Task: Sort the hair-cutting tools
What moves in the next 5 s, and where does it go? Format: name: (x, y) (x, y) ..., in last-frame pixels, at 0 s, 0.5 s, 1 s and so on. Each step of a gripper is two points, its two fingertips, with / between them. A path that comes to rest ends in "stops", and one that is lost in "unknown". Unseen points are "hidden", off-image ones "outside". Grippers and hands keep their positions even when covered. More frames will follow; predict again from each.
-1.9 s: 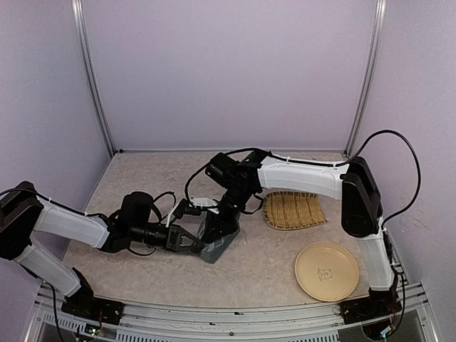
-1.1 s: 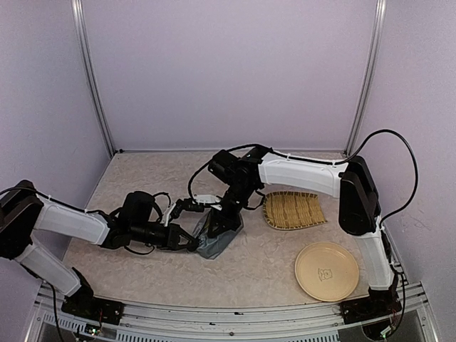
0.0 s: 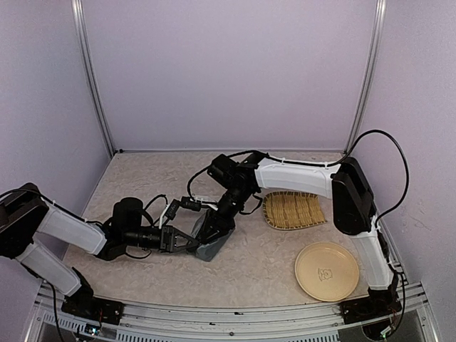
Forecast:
robot's left gripper: (196, 243)/(197, 243) (197, 242)/(198, 242) (199, 243)/(199, 243) (200, 242)/(200, 242) (197, 245)/(197, 245) (198, 242)/(199, 242) (199, 243)/(199, 243) (200, 245)/(200, 245) (198, 247)/(198, 247) (191, 244)/(192, 244) (184, 243)/(188, 242)
robot's right gripper: (204, 242)/(204, 237) (203, 242)/(203, 239) (203, 242)/(203, 240) (207, 241)/(207, 240) (213, 236)/(213, 234) (207, 239)/(207, 236) (203, 246)/(203, 241) (204, 245)/(204, 245) (210, 240)/(210, 240) (230, 225)/(230, 224) (251, 217)/(251, 216)

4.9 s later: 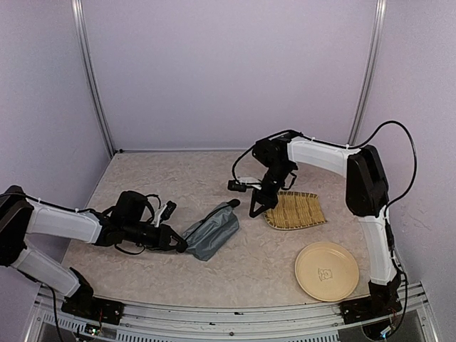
robot's left gripper: (184, 244)/(186, 244) (189, 231)/(198, 230) (198, 234)/(201, 233) (199, 225)/(200, 225) stops
robot's right gripper: (252, 216)/(252, 216) (233, 203)/(233, 194) (208, 214)/(208, 204) (206, 218)/(206, 209) (208, 223)/(209, 217) (210, 216)/(210, 213) (210, 217)/(211, 212) (214, 223)/(215, 218) stops

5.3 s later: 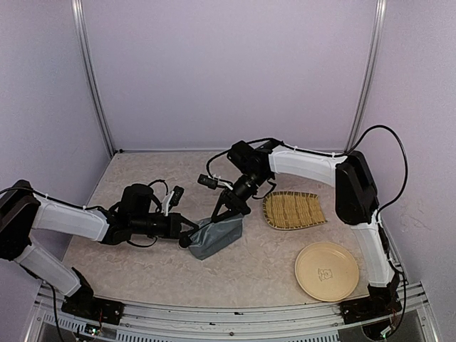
robot's left gripper: (197, 228)/(197, 228) (197, 228)/(197, 228) (197, 228)/(197, 228) (197, 228)/(197, 228) (197, 229)/(197, 229) (197, 228)/(197, 228) (195, 224)/(195, 224) (196, 224)/(196, 224) (197, 223)/(197, 223) (196, 223)/(197, 223) (186, 233)/(192, 233)
robot's right gripper: (213, 222)/(214, 219) (211, 219)/(211, 219) (218, 213)/(218, 213) (213, 224)/(213, 221) (210, 224)/(210, 223) (211, 221)/(211, 220) (213, 217)/(213, 217) (215, 217)/(215, 216) (220, 215)/(220, 214) (231, 209)/(232, 208) (259, 201)/(261, 200)

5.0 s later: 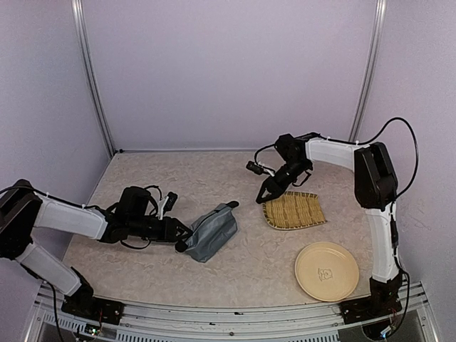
grey zippered pouch: (210, 232) (210, 232) (212, 233) (217, 237) (219, 240) (219, 242) (218, 242) (217, 243) (217, 245) (222, 250) (226, 257)
robot's left gripper: (185, 234)/(192, 233) (186, 208)/(196, 208) (209, 220)/(215, 219) (220, 222)/(220, 222) (224, 224)/(224, 224) (224, 227)/(225, 227) (224, 227)/(224, 227) (223, 226)/(223, 226) (218, 229)/(223, 228) (223, 232)/(232, 233) (230, 240)/(238, 246)
robot's right gripper: (259, 201)/(261, 200) (261, 174)/(263, 168) (256, 182)/(258, 177) (257, 188)/(262, 174) (243, 235)/(242, 229) (241, 239)/(241, 232) (234, 238)/(234, 235) (238, 230)/(238, 228) (245, 217)/(246, 216) (243, 226)/(242, 221) (260, 193)/(263, 175)

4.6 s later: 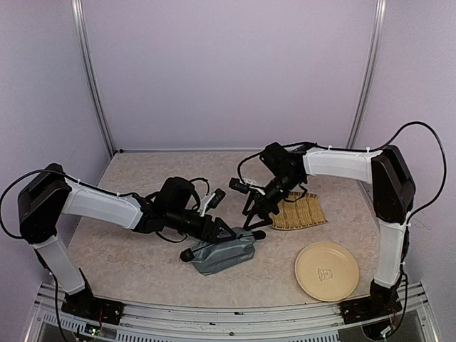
grey zippered pouch: (223, 251) (227, 259) (229, 263) (230, 265) (229, 267) (230, 267) (232, 268) (233, 268) stops
robot's left gripper: (224, 234)/(235, 237) (233, 243)/(238, 249) (237, 250)/(237, 250) (237, 251)/(237, 251) (237, 251)/(237, 251) (236, 251)/(236, 251) (223, 245)/(230, 251) (229, 259)/(230, 259) (226, 257)/(226, 257) (229, 250)/(233, 254) (231, 255)/(232, 257)
robot's right gripper: (245, 228)/(245, 214) (261, 194)/(262, 178) (253, 249)/(248, 242) (255, 259)/(248, 248) (253, 267)/(246, 257) (252, 262)/(249, 258) (255, 257)/(252, 253) (255, 252)/(253, 248) (270, 244)/(269, 241) (257, 244)/(253, 235) (255, 252)/(250, 243)

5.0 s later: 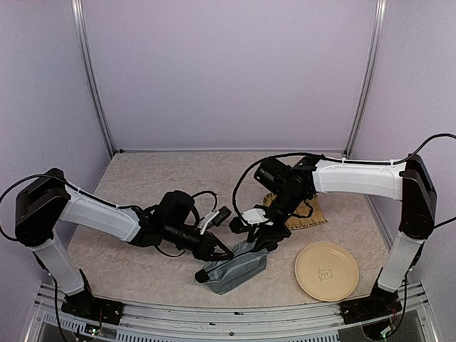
robot's left gripper: (230, 255)/(232, 257) (231, 256)/(232, 257) (232, 257)/(233, 258) (231, 254)/(231, 255) (230, 252)/(232, 254) (241, 236)/(248, 239) (237, 197)/(250, 202) (244, 236)/(253, 243) (244, 249)/(251, 257) (245, 252)/(250, 261) (247, 261)/(247, 261)
robot's right gripper: (255, 251)/(249, 242) (258, 255)/(252, 246) (258, 252)/(256, 248) (262, 249)/(260, 247) (283, 243)/(281, 239) (273, 228)/(268, 200) (306, 160)/(320, 146) (310, 181)/(312, 171) (291, 212)/(290, 202) (285, 223)/(283, 215) (277, 253)/(274, 248)

